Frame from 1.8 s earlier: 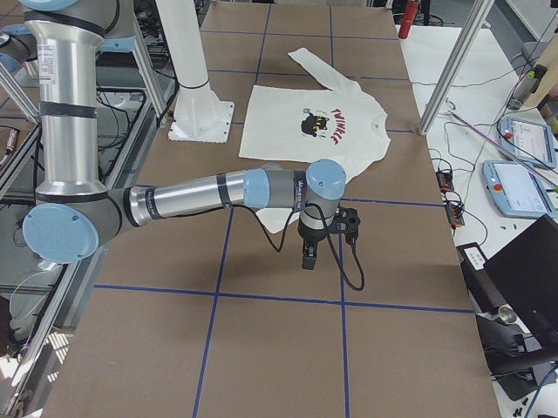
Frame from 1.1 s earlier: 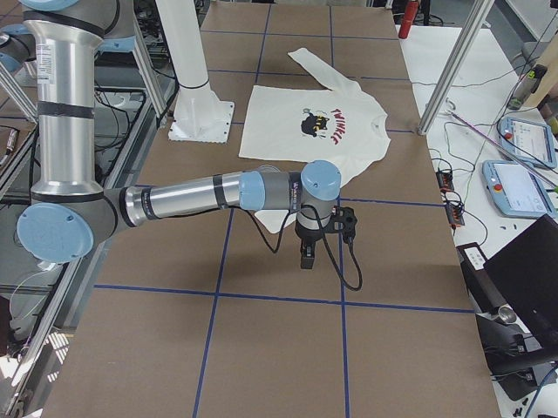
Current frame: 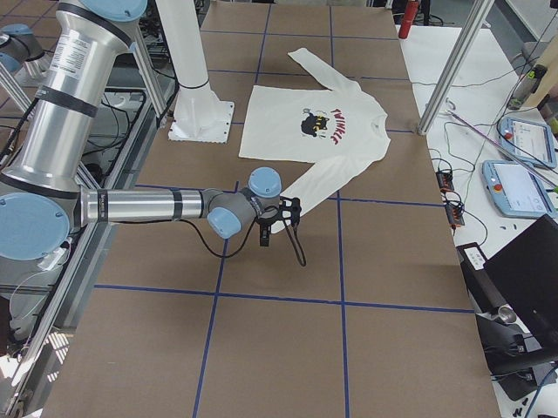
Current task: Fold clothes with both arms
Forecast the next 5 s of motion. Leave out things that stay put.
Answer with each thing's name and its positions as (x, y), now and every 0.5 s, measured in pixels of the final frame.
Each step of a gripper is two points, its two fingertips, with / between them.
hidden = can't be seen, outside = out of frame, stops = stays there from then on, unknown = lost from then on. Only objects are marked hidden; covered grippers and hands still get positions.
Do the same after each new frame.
robot's left gripper: outside/(321, 0) outside/(320, 1) outside/(320, 1) outside/(320, 1) outside/(320, 1) outside/(320, 1) outside/(321, 1) outside/(320, 1) outside/(320, 0) outside/(321, 0) (324, 7)/(319, 11)
robot's right gripper: (268, 219)/(266, 242) (274, 221)/(271, 242) (274, 223)/(271, 242) (271, 227)/(269, 238) (276, 227)/(276, 227) (285, 191)/(285, 192) (306, 135)/(306, 135) (334, 90)/(334, 90) (331, 74)/(331, 75) (328, 77)/(328, 77) (327, 70)/(325, 78)

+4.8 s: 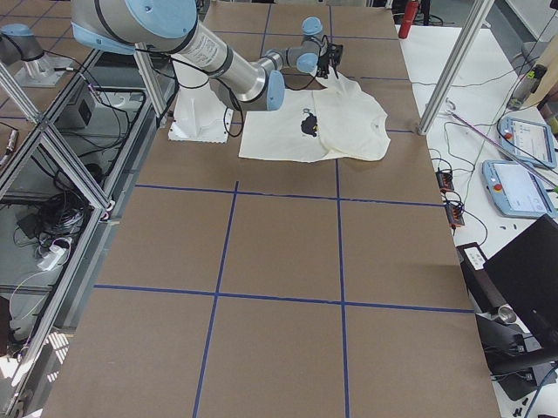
robot's left gripper: outside/(321, 3) (317, 22)/(314, 27) (309, 37)/(307, 42) (305, 43)/(304, 48) (303, 47)/(302, 51) (303, 48)/(302, 51) (304, 48)/(303, 51) (304, 50)/(304, 50) (311, 50)/(311, 50) (333, 69)/(333, 69) (338, 113)/(338, 113)
robot's right gripper: (327, 75)/(326, 78) (329, 73)/(323, 88) (334, 105)/(326, 123) (332, 122)/(324, 140) (331, 123)/(324, 141) (331, 122)/(323, 141) (331, 120)/(323, 139) (331, 120)/(323, 139) (332, 126)/(323, 146) (330, 144)/(322, 166) (326, 145)/(318, 168)

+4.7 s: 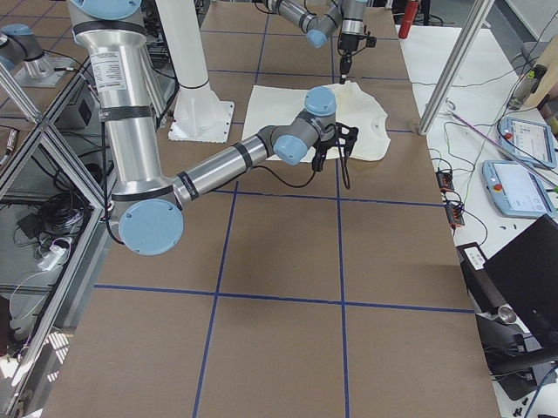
robot's left gripper: (341, 83)/(341, 83) (335, 123)/(335, 123) (330, 135)/(330, 135) (318, 121)/(319, 123) (306, 90)/(306, 91) (302, 77)/(302, 80) (302, 77)/(301, 80) (302, 78)/(301, 80) (301, 78)/(301, 80) (290, 80)/(293, 83) (268, 78)/(271, 83)
robot's right gripper: (328, 146)/(321, 168) (325, 145)/(317, 168) (325, 145)/(317, 167) (319, 144)/(311, 165) (285, 135)/(274, 152) (254, 136)/(242, 149) (246, 145)/(235, 156) (244, 151)/(237, 159) (241, 155)/(240, 156) (240, 151)/(240, 151) (240, 148)/(240, 149)

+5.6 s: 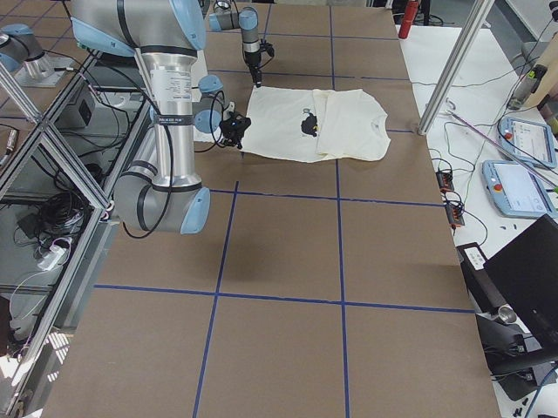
white long-sleeve shirt: (314, 124) (314, 123) (313, 123) (310, 122) (305, 121) (314, 123) (323, 124) (330, 124) (334, 124) stops
robot's left gripper: (257, 83)/(260, 88) (255, 86)/(256, 89) (254, 86)/(254, 86) (247, 80)/(247, 81) (241, 70)/(241, 70) (272, 68)/(272, 68) (312, 68)/(312, 68) (337, 67)/(337, 67) (344, 76)/(344, 76) (347, 80)/(348, 80) (342, 68)/(345, 70)
robot's right gripper: (241, 148)/(240, 148) (241, 148)/(241, 148) (241, 148)/(241, 148) (233, 146)/(233, 146) (237, 139)/(236, 139) (274, 139)/(273, 139) (324, 146)/(324, 146) (355, 148)/(355, 148) (362, 153)/(362, 153) (361, 153)/(360, 154) (346, 139)/(340, 148)

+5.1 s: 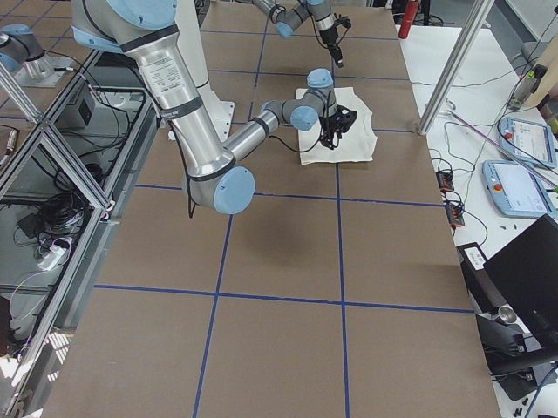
white long-sleeve shirt: (335, 125) (335, 125) (335, 125) (335, 125) (335, 125) (322, 132) (305, 140) (282, 145) (267, 149) stops
robot's left gripper: (340, 66)/(342, 68) (333, 63)/(336, 65) (334, 62)/(336, 64) (334, 62)/(336, 65) (334, 62)/(336, 64) (334, 62)/(337, 64) (333, 62)/(335, 63) (315, 72)/(317, 74) (291, 89)/(295, 91) (280, 102)/(285, 106) (282, 105)/(286, 109)
robot's right gripper: (340, 139)/(333, 149) (312, 148)/(301, 159) (308, 154)/(297, 165) (308, 156)/(298, 167) (306, 158)/(303, 161) (300, 154)/(300, 154) (248, 142)/(247, 142) (209, 137)/(205, 141) (235, 127)/(222, 142) (260, 126)/(246, 141) (269, 125)/(254, 141)

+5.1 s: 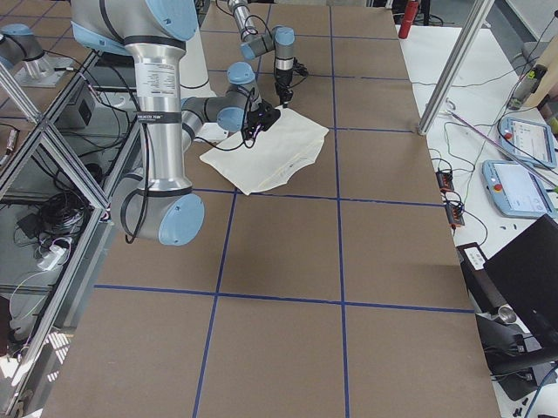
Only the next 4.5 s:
white long-sleeve shirt: (267, 149) (273, 143) (305, 131) (315, 127) stops
robot's left gripper: (282, 106)/(286, 109) (294, 102)/(294, 102) (340, 93)/(341, 94) (371, 89)/(372, 89) (350, 74)/(355, 75) (347, 73)/(351, 74) (346, 73)/(351, 74) (346, 72)/(351, 73) (341, 73)/(346, 74) (303, 80)/(307, 81)
robot's right gripper: (269, 125)/(254, 140) (270, 125)/(255, 141) (270, 125)/(256, 141) (272, 125)/(258, 140) (277, 126)/(263, 140) (280, 130)/(267, 141) (279, 133)/(267, 144) (275, 138)/(270, 142) (273, 136)/(272, 137) (270, 136)/(269, 136)

